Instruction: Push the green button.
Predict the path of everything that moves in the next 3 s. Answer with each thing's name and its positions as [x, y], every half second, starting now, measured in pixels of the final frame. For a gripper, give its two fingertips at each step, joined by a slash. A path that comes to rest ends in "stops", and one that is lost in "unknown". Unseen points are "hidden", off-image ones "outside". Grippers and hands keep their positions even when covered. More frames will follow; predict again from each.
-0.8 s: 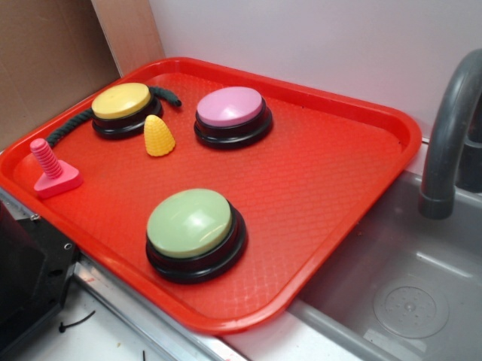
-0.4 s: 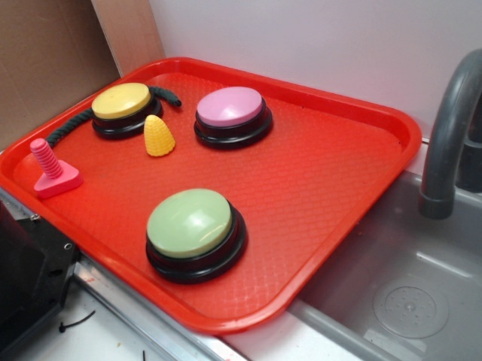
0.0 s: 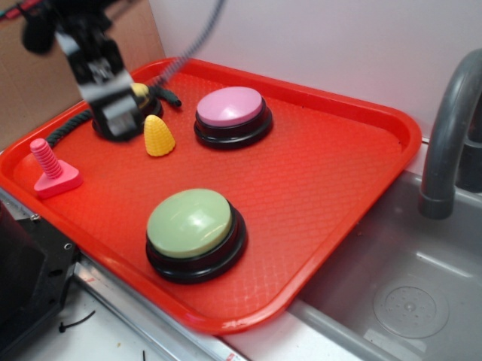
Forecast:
robot's right gripper: [102, 94]/[118, 132] [135, 128]/[144, 173] [164, 178]/[170, 232] [175, 205]/[181, 259] [178, 206]/[184, 259] [174, 170]/[179, 221] [179, 155]/[182, 204]

